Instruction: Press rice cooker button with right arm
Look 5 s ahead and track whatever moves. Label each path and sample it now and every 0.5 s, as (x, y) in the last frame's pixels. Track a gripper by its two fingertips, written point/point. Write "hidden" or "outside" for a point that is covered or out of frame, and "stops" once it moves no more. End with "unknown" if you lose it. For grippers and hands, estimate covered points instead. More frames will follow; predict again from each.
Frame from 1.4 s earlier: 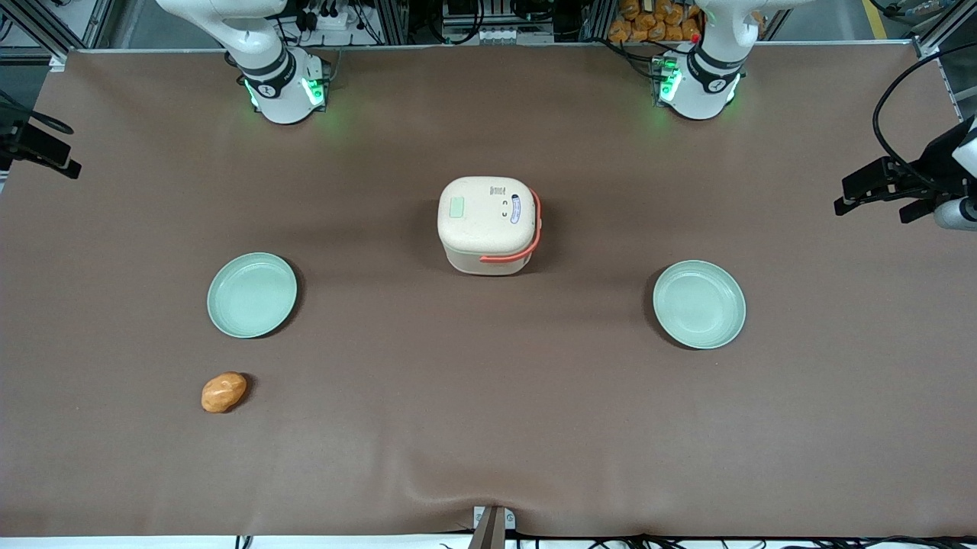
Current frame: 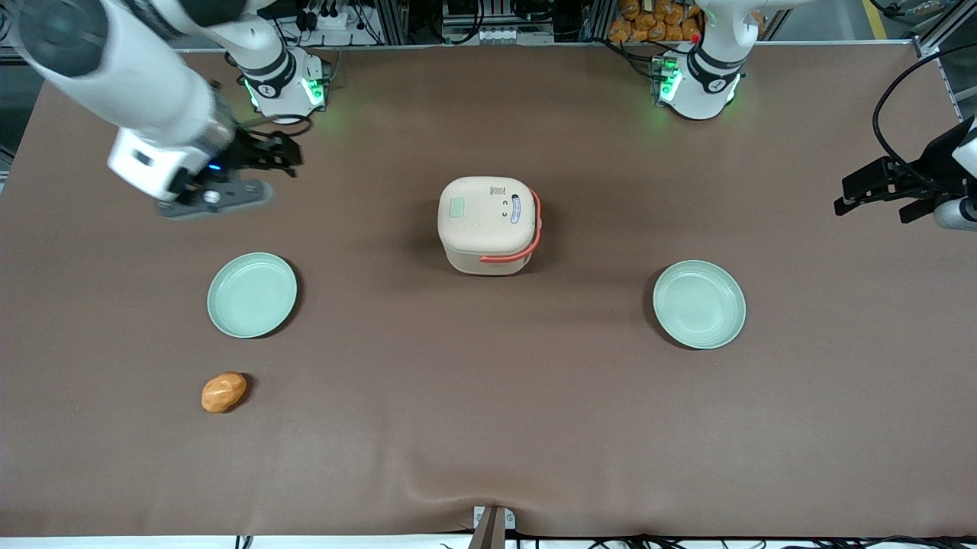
gripper: (232, 183)/(290, 171) (329, 185)/(382, 174) (391, 194)/(424, 186) (441, 191)/(441, 191) (450, 200)/(450, 200) (453, 203)/(453, 203) (453, 205)/(456, 204) (411, 207)/(451, 202) (278, 228)/(333, 226) (146, 229)/(203, 227) (78, 198)/(134, 199)

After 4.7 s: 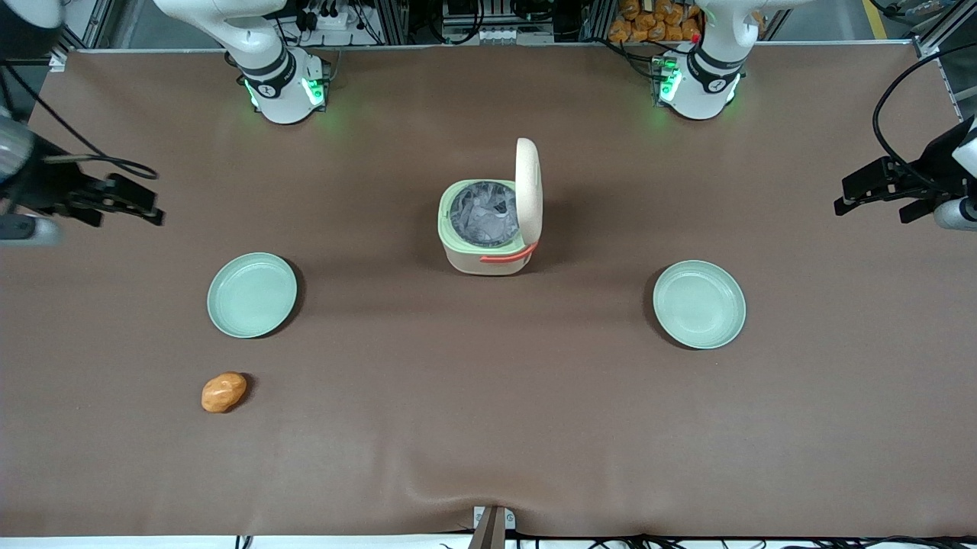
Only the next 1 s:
gripper: (101, 220)/(157, 219) (69, 181)/(125, 184) (45, 174)/(105, 181)

